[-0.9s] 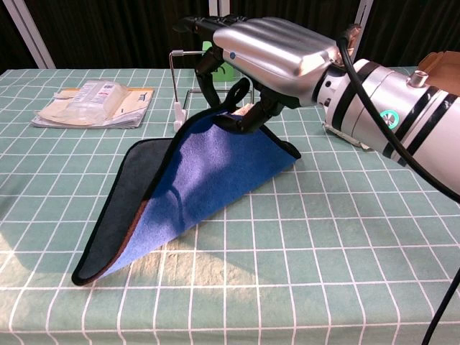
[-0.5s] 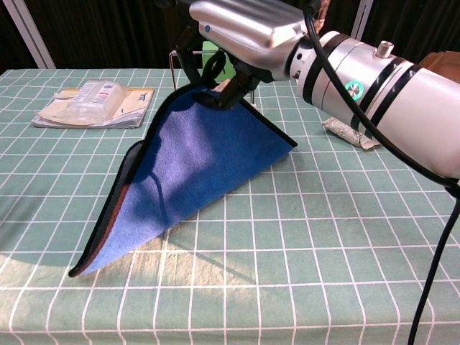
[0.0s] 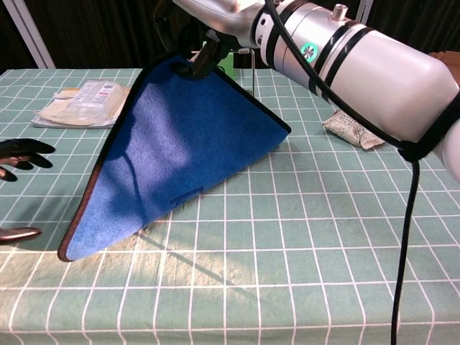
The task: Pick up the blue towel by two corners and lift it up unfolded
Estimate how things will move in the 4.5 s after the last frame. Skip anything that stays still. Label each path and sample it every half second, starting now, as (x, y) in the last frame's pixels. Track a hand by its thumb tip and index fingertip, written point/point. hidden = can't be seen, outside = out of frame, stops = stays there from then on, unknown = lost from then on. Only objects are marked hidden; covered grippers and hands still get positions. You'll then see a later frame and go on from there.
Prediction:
blue towel: (170, 151) (166, 142) (164, 137) (170, 130) (184, 121) (203, 111) (202, 71) (203, 49) (206, 91) (207, 91)
left robot hand: (41, 231)/(52, 165) (69, 212)/(60, 193) (81, 209)/(64, 199) (76, 185)/(58, 181) (69, 136)/(50, 137) (124, 75)/(107, 71) outside outside outside outside
right robot hand: (172, 68)/(175, 57) (165, 56)/(168, 46) (163, 50)/(167, 41) (179, 41)/(184, 34) (259, 47)/(264, 40) (285, 55)/(294, 45) outside outside outside outside

